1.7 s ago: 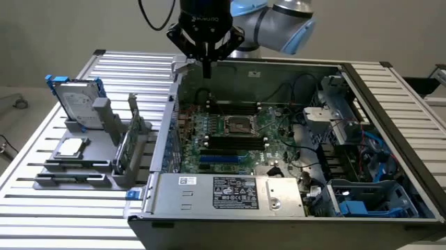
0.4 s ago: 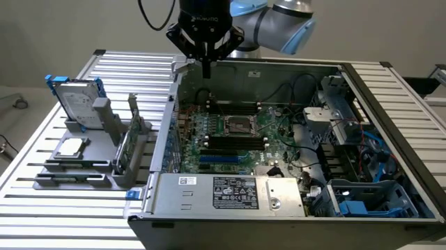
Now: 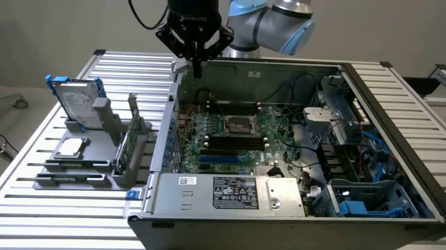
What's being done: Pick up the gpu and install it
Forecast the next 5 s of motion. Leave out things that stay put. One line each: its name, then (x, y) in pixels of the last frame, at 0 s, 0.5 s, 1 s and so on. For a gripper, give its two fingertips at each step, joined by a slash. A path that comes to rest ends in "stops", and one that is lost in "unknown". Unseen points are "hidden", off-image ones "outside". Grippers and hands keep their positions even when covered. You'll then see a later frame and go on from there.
gripper: (198, 75)/(197, 75) (186, 75)/(185, 75) (173, 75)/(173, 75) (162, 77)/(161, 77) (152, 78)/(152, 78) (146, 80)/(146, 80) (144, 81)/(144, 81) (140, 82)/(140, 82) (136, 83)/(136, 83) (132, 84)/(131, 84) (128, 85)/(128, 85)

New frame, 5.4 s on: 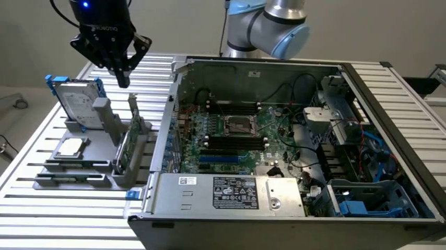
gripper: (125, 86)/(125, 86) (122, 87)/(122, 87) (119, 87)/(119, 87) (119, 87)/(119, 87) (119, 87)/(118, 87) (119, 87)/(117, 87) (124, 88)/(113, 87) (125, 94)/(111, 93) (124, 101)/(110, 100) (124, 107)/(110, 106) (125, 110)/(111, 110)

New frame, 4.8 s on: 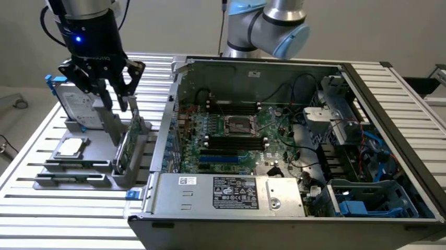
gripper: (125, 109)/(111, 108) (125, 112)/(111, 112) (125, 116)/(111, 115) (126, 119)/(112, 118) (127, 121)/(114, 121) (128, 124)/(115, 124) (128, 127)/(116, 127) (129, 130)/(116, 130) (130, 132)/(118, 133) (131, 135)/(119, 135) (132, 137)/(120, 138)

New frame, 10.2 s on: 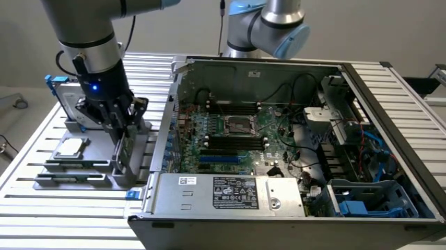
graphics card: (125, 142) (123, 135) (121, 128) (118, 122) (120, 115) (128, 108) (136, 101) (145, 88) (155, 80) (166, 75) (180, 78)
gripper: (128, 134)/(120, 134) (125, 128)/(118, 128) (123, 120)/(114, 120) (120, 112)/(112, 112) (123, 104)/(114, 104) (131, 95)/(122, 95) (140, 85)/(131, 85) (150, 75)/(140, 74) (160, 64)/(150, 64) (172, 62)/(162, 61) (186, 63)/(176, 62)

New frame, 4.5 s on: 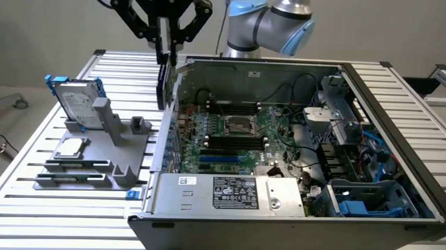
graphics card: (166, 75) (180, 78) (195, 81) (209, 84) (222, 89) (234, 93) (241, 96) stops
gripper: (172, 62)/(162, 61) (186, 63)/(176, 62) (200, 66)/(190, 65) (214, 70)/(204, 70) (227, 75)/(218, 74) (240, 80)/(230, 79) (244, 82)/(235, 81) stops

